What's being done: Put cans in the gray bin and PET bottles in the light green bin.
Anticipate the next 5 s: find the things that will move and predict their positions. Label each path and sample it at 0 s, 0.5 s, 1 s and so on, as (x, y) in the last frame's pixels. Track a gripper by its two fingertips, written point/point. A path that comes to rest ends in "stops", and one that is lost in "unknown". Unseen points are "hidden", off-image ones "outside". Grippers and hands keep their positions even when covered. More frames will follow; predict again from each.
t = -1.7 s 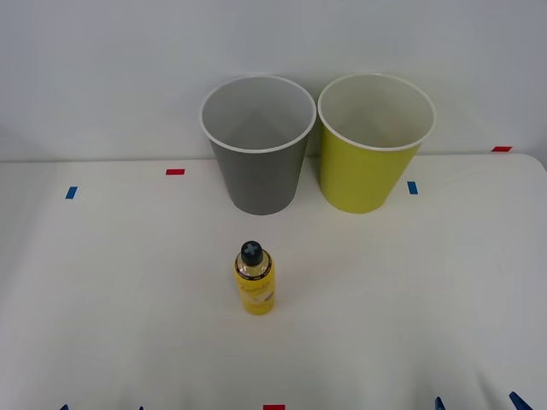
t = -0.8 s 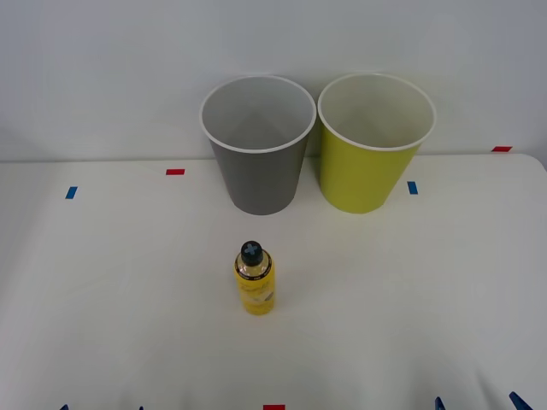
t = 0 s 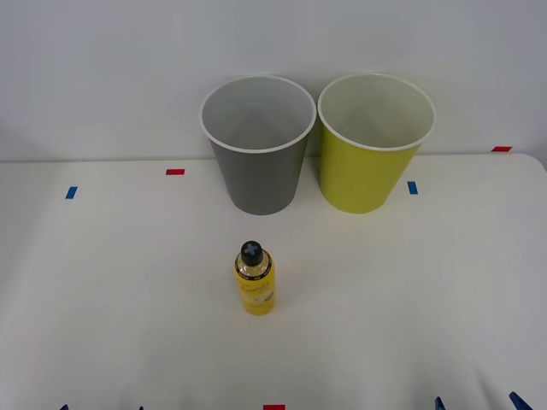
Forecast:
robot's left gripper: outside/(69, 408) outside/(69, 408) outside/(69, 408) outside/(69, 408) outside/(69, 408) outside/(69, 408) outside/(69, 408) outside/(69, 408) (141, 408)/(73, 406) (180, 398)/(119, 368) (208, 386)/(154, 345)

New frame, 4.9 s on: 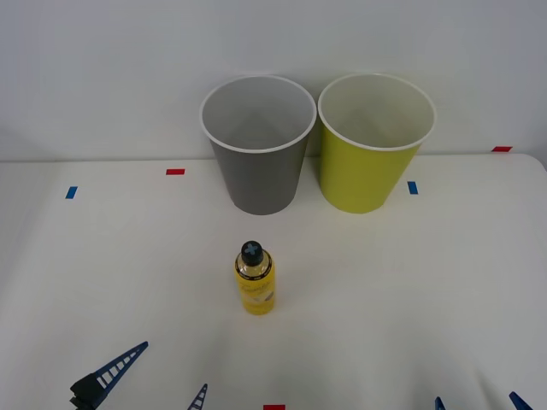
yellow PET bottle with black cap: (255, 278) (255, 278) (255, 278) (255, 278) (255, 278) (255, 278) (255, 278) (255, 278) (255, 278) (254, 275) (250, 265)
robot's left gripper: (203, 387)/(149, 347) (232, 380)/(182, 334) (256, 340)/(208, 297) (271, 323)/(223, 282) (280, 300)/(232, 262) (295, 291)/(247, 254) (300, 284)/(252, 247) (305, 279)/(257, 244) (303, 281)/(255, 245) (296, 278)/(259, 250) (280, 266)/(269, 258)

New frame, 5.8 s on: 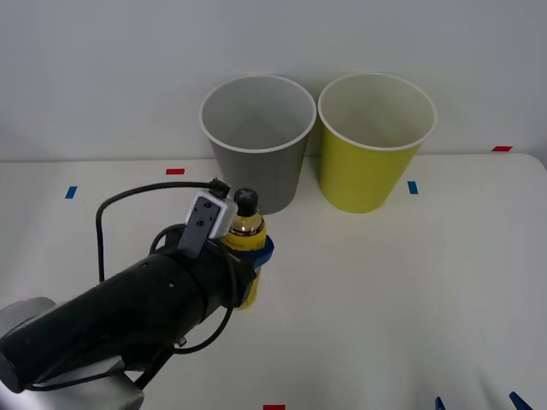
yellow PET bottle with black cap: (244, 249) (266, 168) (288, 87) (319, 31) (368, 27) (382, 27) (389, 34) (397, 40) (403, 44) (394, 86) (379, 144)
robot's left gripper: (260, 232)/(248, 225) (237, 136)/(223, 129) (266, 21)/(249, 16) outside outside outside (406, 6)/(392, 2) (417, 15)/(403, 11) (423, 18)/(409, 14) (449, 23)/(393, 9) (488, 6)/outside

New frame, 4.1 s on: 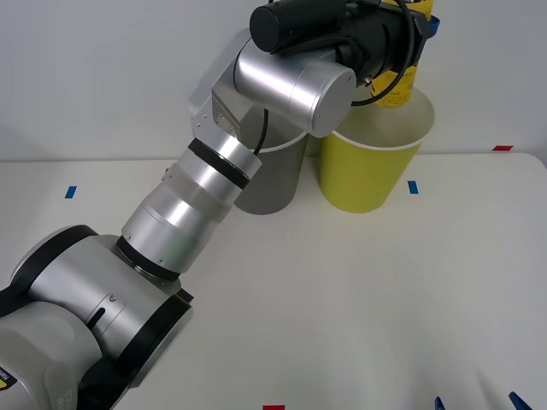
yellow PET bottle with black cap: (404, 44) (390, 102) (375, 159) (375, 159) (377, 158) stops
robot's left gripper: (425, 18)/(408, 14) (456, 24)/(390, 8) outside outside (226, 32)/(161, 11) (172, 126)/(104, 108) (179, 157)/(113, 147) (176, 177)/(110, 168) (178, 215)/(115, 203) (162, 229)/(97, 217) (147, 282)/(81, 276)

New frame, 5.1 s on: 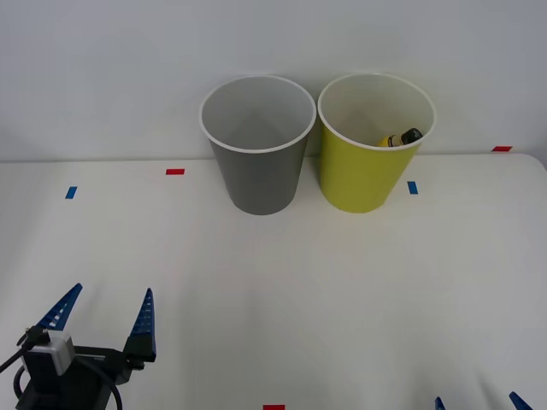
robot's left gripper: (147, 291)/(82, 287) (152, 334)/(89, 328) (146, 383)/(79, 376) (146, 404)/(78, 399) stops

